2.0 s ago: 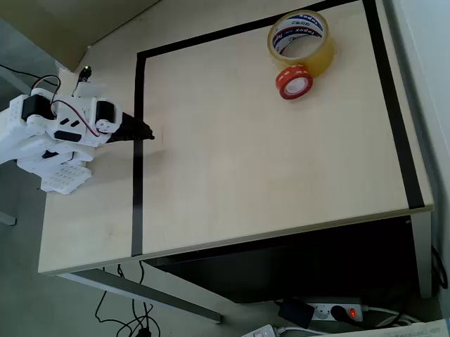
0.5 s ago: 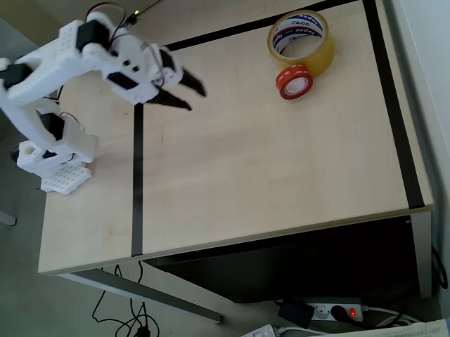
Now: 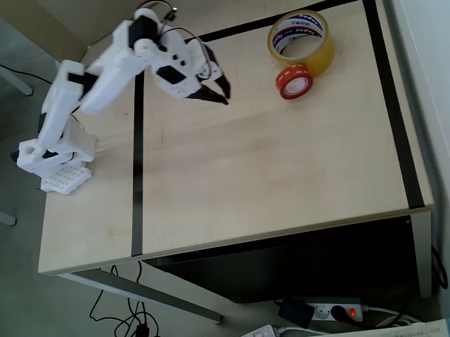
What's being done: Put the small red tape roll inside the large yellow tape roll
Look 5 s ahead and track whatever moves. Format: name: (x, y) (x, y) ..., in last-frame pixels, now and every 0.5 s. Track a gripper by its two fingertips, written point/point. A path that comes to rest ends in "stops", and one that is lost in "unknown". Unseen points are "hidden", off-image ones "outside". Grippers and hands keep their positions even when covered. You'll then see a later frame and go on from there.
small red tape roll: (294, 82) (294, 82) (294, 82) (296, 85) (308, 97) (314, 105) (314, 105) (315, 105) (285, 115) (261, 123) (255, 122)
gripper: (229, 100)/(229, 100) (262, 75)/(262, 75) (285, 74)/(285, 74) (292, 72)/(292, 72) (296, 88)/(296, 88) (295, 86)/(295, 86) (310, 95)/(310, 95) (314, 105)/(314, 105) (296, 112)/(296, 112) (250, 118)/(250, 118) (239, 99)/(239, 99)

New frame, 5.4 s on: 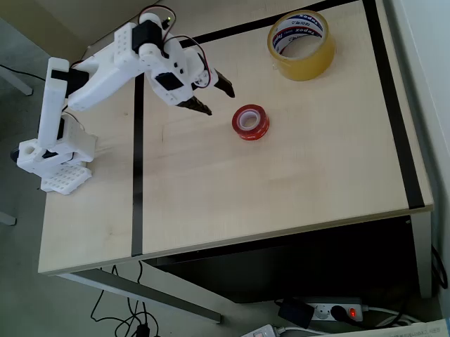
small red tape roll: (250, 122) (250, 122) (250, 122) (251, 121) (255, 106) (266, 47) (278, 15) (290, 35) (299, 52) stops
gripper: (213, 113)/(232, 100) (213, 122)/(246, 103) (214, 136)/(249, 122) (227, 141)/(244, 134) (245, 123)/(250, 119) (267, 62)/(270, 56) (287, 30)/(288, 23) (295, 39)/(297, 32) (287, 52)/(293, 37) (228, 80)/(228, 80) (150, 71)/(150, 71)

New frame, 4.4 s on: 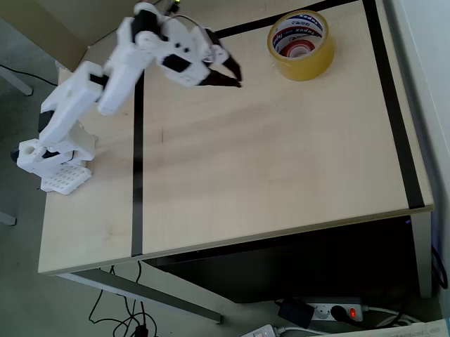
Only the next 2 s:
gripper: (240, 82)/(240, 82) (157, 68)/(157, 68) (165, 127)/(165, 127) (154, 116)/(154, 115) (152, 130)/(152, 130)

